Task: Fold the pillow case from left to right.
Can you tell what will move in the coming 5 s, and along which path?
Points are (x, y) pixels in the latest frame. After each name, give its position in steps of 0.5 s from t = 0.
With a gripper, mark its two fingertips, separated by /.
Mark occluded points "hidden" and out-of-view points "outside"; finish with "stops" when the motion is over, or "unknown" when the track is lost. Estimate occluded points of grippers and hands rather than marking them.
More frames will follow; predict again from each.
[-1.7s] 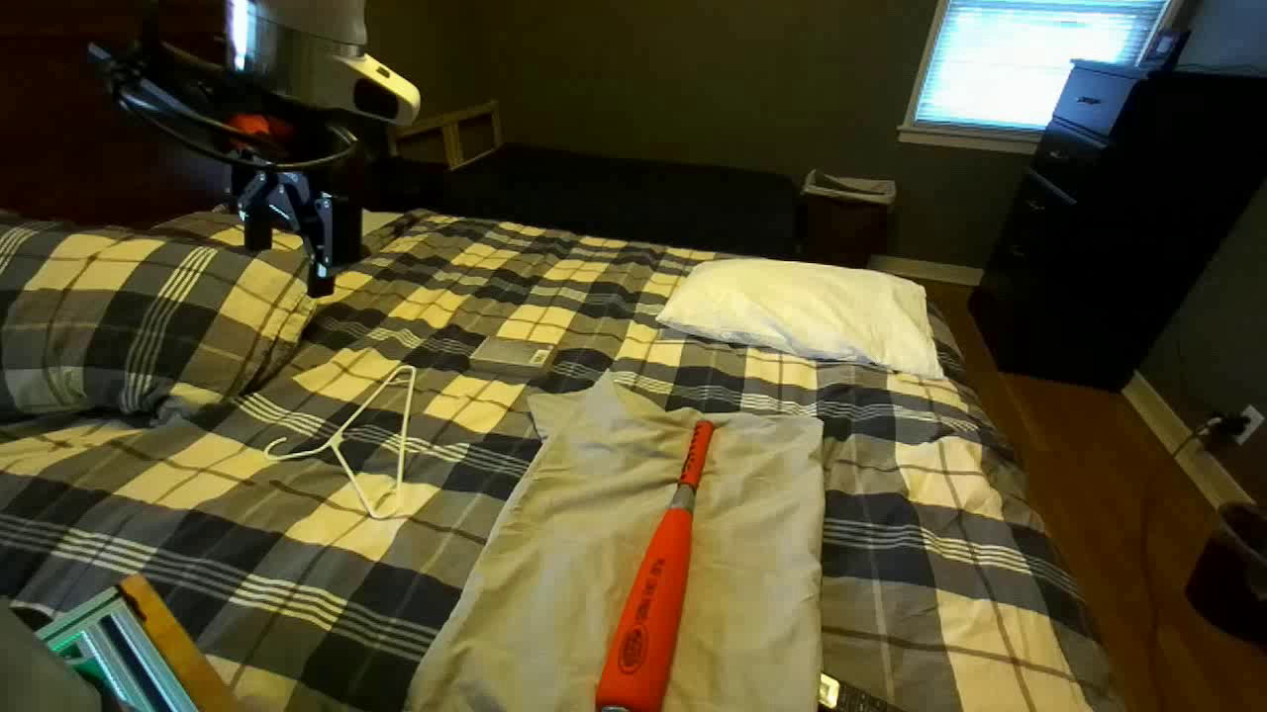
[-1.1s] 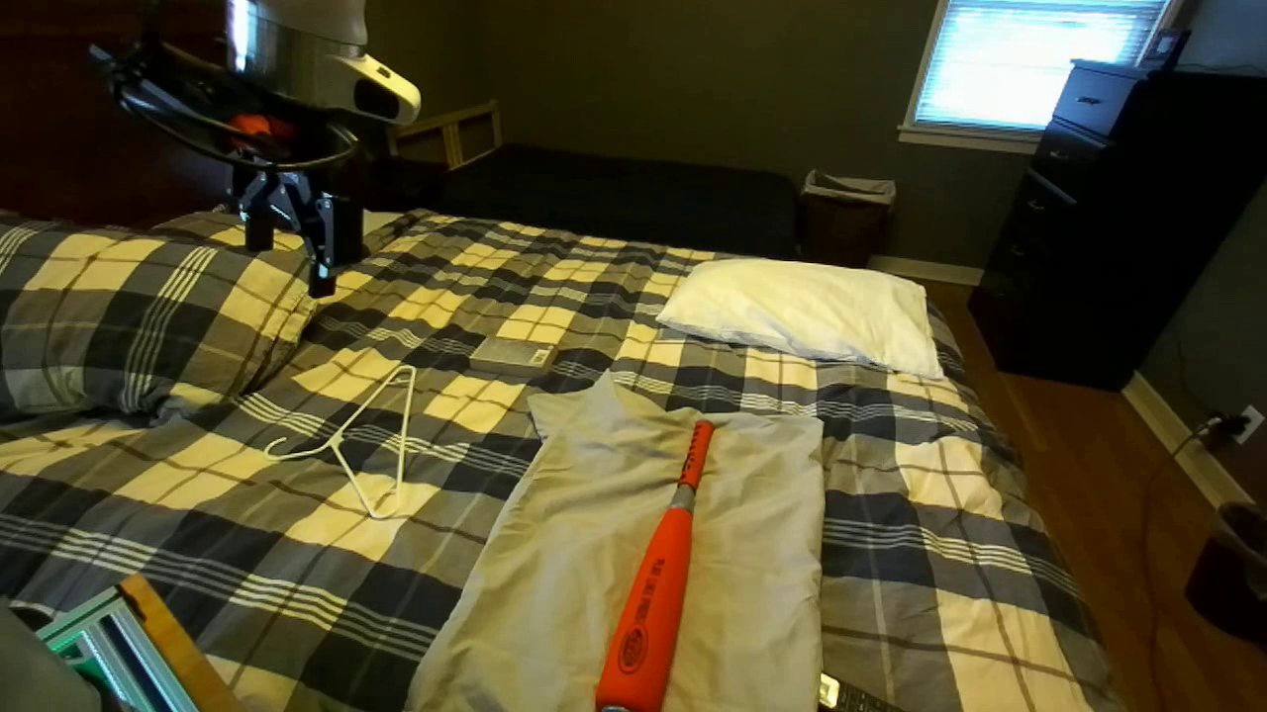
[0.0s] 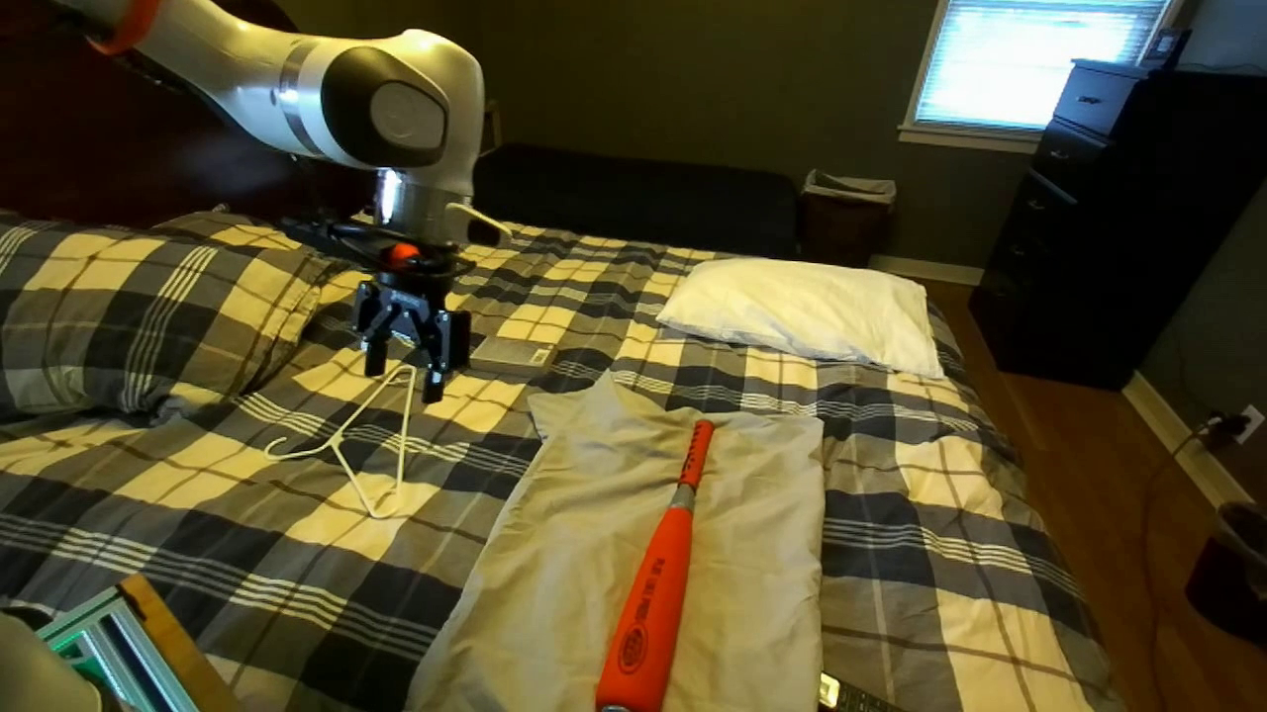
grey pillow case: (643, 568) (643, 568) (643, 568) (643, 568) (643, 568) (643, 568) (643, 568) (646, 568) (649, 568) (661, 568) (682, 570)
gripper: (434, 402)/(380, 378) (558, 389)/(499, 397) (612, 395)/(563, 397) (613, 392)/(566, 392) (600, 402)/(557, 401) (589, 415)/(552, 415) (587, 422)/(570, 423) (592, 411)/(591, 411) (630, 407)/(629, 407) (662, 402)/(661, 402) (763, 412)/(762, 412)

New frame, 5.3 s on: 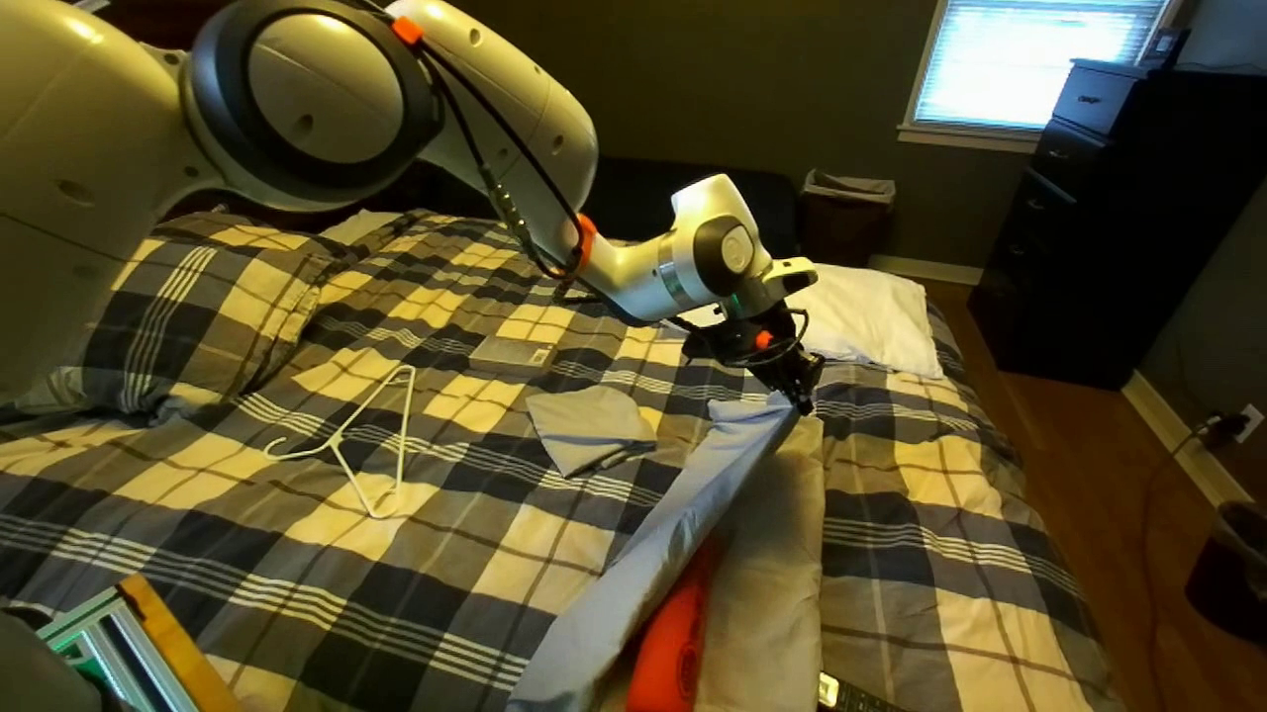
gripper: (809, 412)/(805, 412) (792, 417)/(763, 414) (721, 423)/(684, 422) (607, 455)/(593, 448) (506, 468)/(515, 460) (501, 489)/(513, 484) (530, 575)/(535, 571) (537, 652)/(532, 641) (563, 619)/(557, 604) (555, 619)/(547, 597) (562, 629)/(555, 610)

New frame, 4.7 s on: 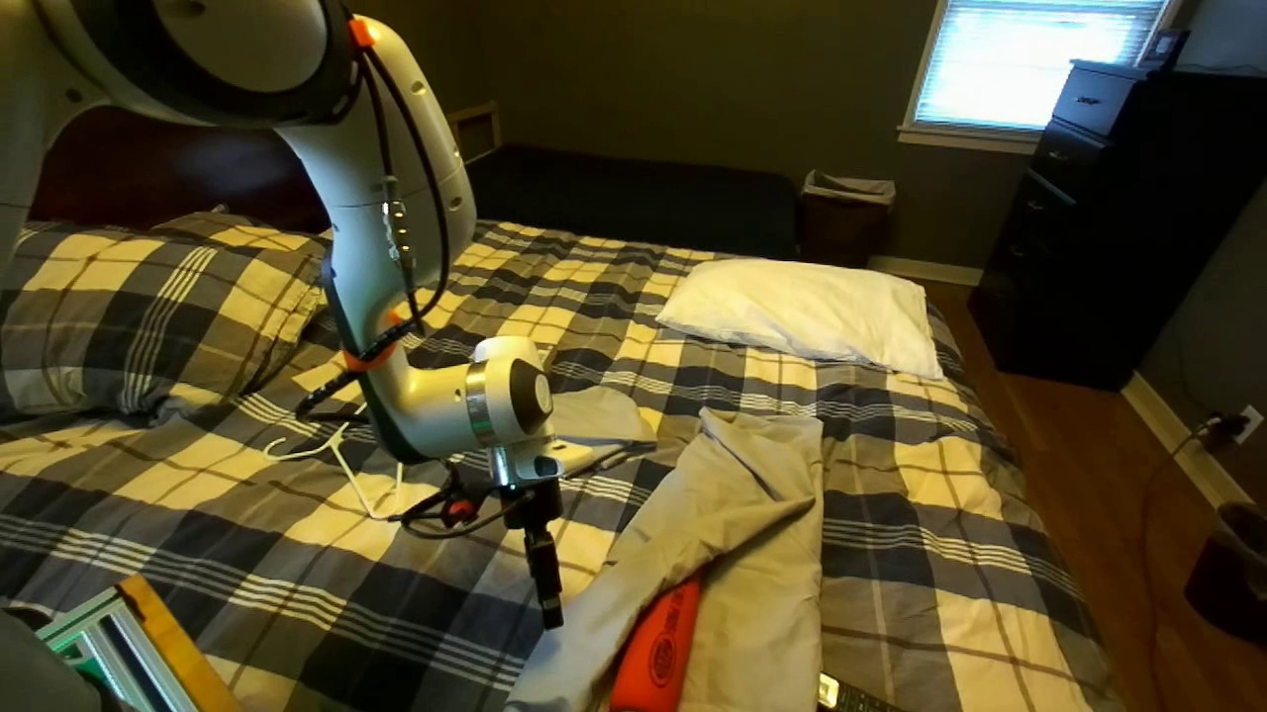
red baseball bat: (671, 591) (671, 591) (671, 591) (671, 591) (671, 591) (672, 592) (688, 594) (704, 596) stops
gripper: (557, 622)/(549, 600) (562, 631)/(558, 616) (555, 626)/(555, 626) (570, 623)/(570, 623) (582, 612)/(582, 611) (587, 587)/(587, 587) (618, 616)/(618, 615) (665, 631)/(665, 630) (633, 672)/(646, 633) (568, 707)/(602, 645) outside/(637, 685)

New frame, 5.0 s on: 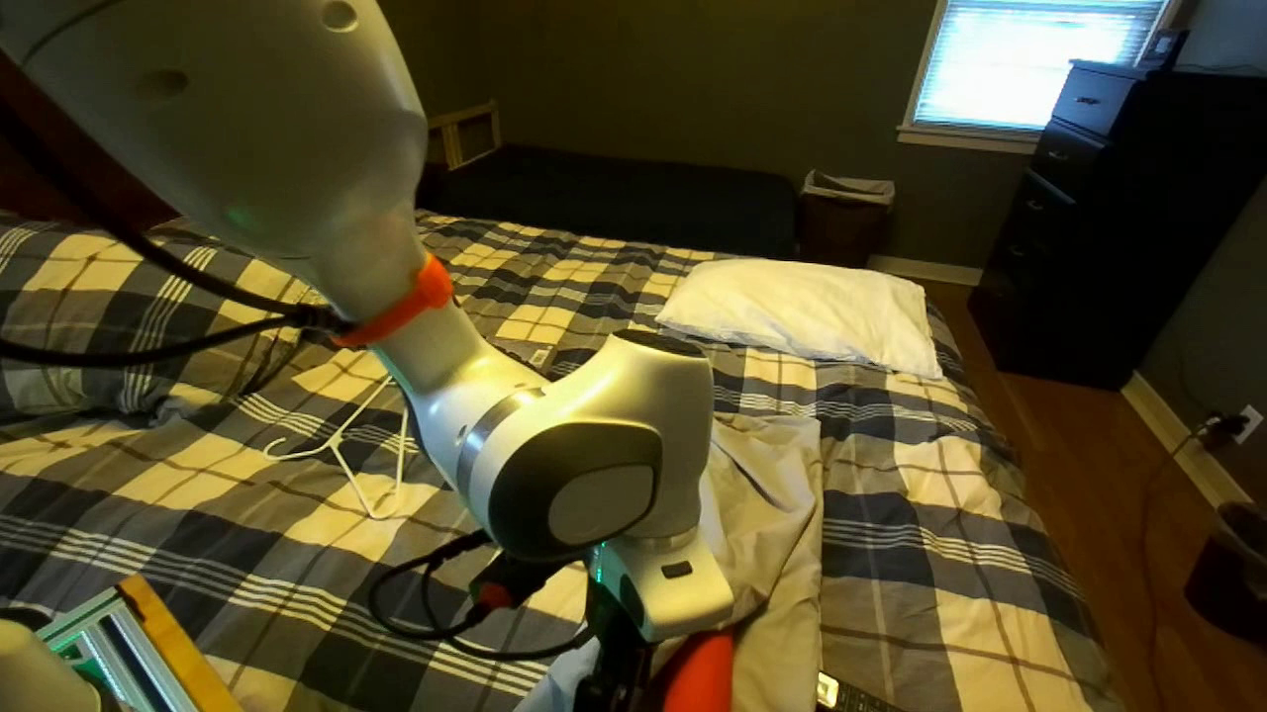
gripper: outside/(637, 685) outside outside outside/(665, 680) (650, 679)/(626, 615) (629, 667)/(606, 618) (652, 683)/(623, 637) (653, 699)/(591, 645) (651, 692)/(590, 639) (627, 674)/(590, 637) (646, 687)/(607, 643)

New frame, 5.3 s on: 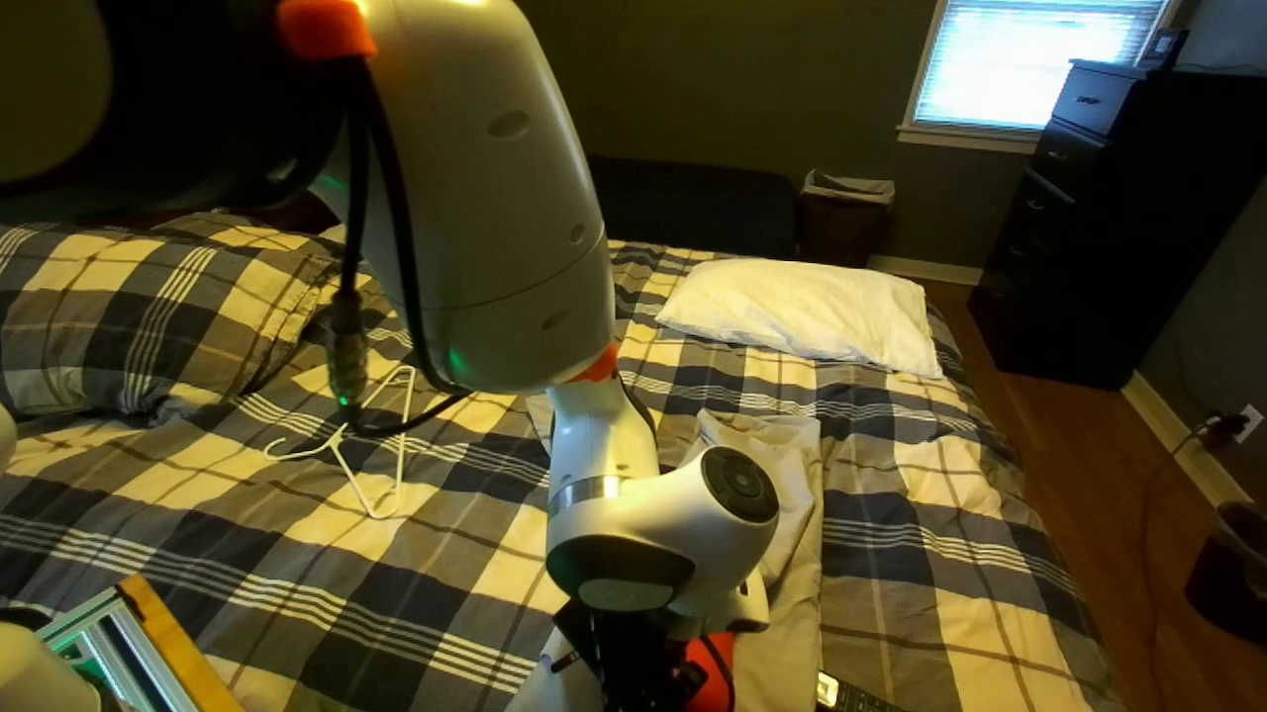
grey pillow case: (705, 572) (705, 572) (705, 572) (706, 571) (709, 570) (724, 570) (732, 571) (737, 572) stops
gripper: (647, 692)/(611, 649) (642, 691)/(605, 647) (629, 686)/(610, 662) (626, 675)/(625, 674) (662, 645)/(661, 644) (735, 627)/(734, 626) (772, 651)/(770, 650) (842, 699)/(837, 695) (878, 703)/(821, 664) (756, 576)/(683, 547) (701, 584)/(629, 560)

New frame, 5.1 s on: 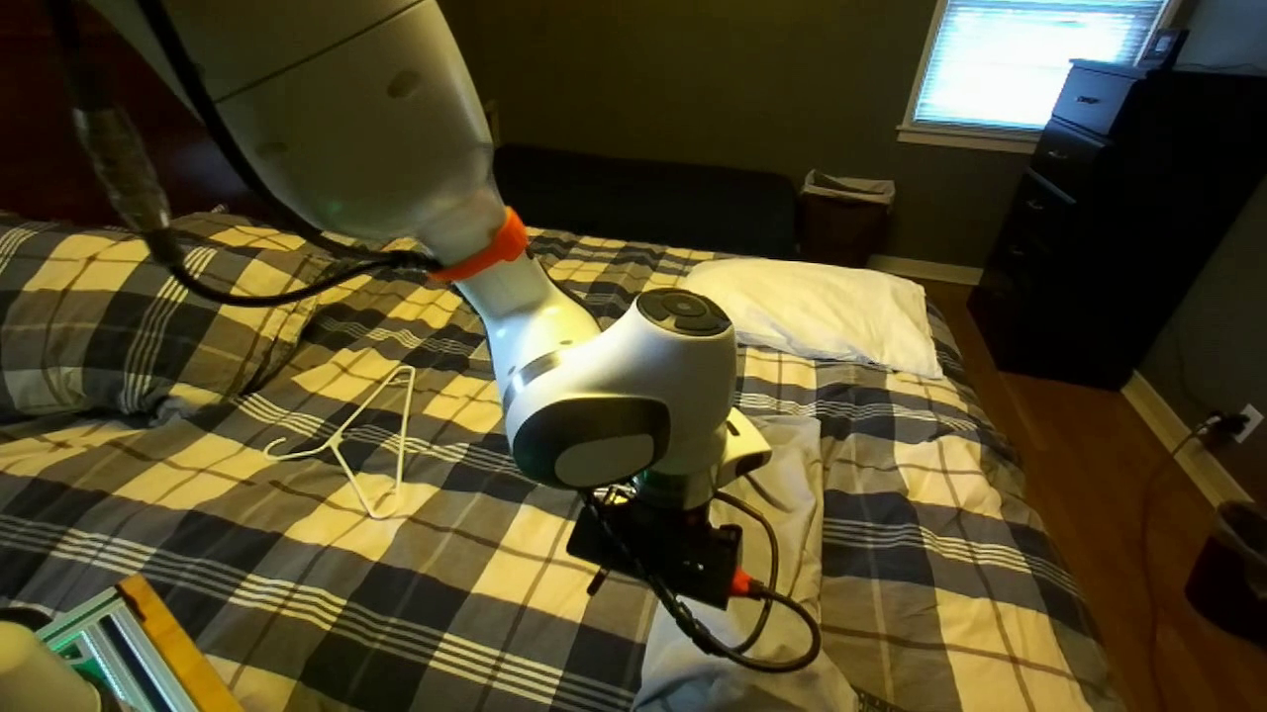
grey pillow case: (742, 574) (742, 574) (742, 574) (742, 574) (741, 574) (739, 569) (719, 561) (681, 550) (646, 537) (619, 519) (600, 506)
gripper: (703, 586)/(630, 562) (705, 579)/(629, 557) (736, 532)/(665, 527) (757, 571)/(692, 562) (733, 592)/(674, 580) (729, 592)/(694, 586) (693, 554)/(668, 549) (617, 455)/(595, 450) (631, 458)/(609, 453) (603, 454)/(581, 454) (578, 446)/(540, 447)

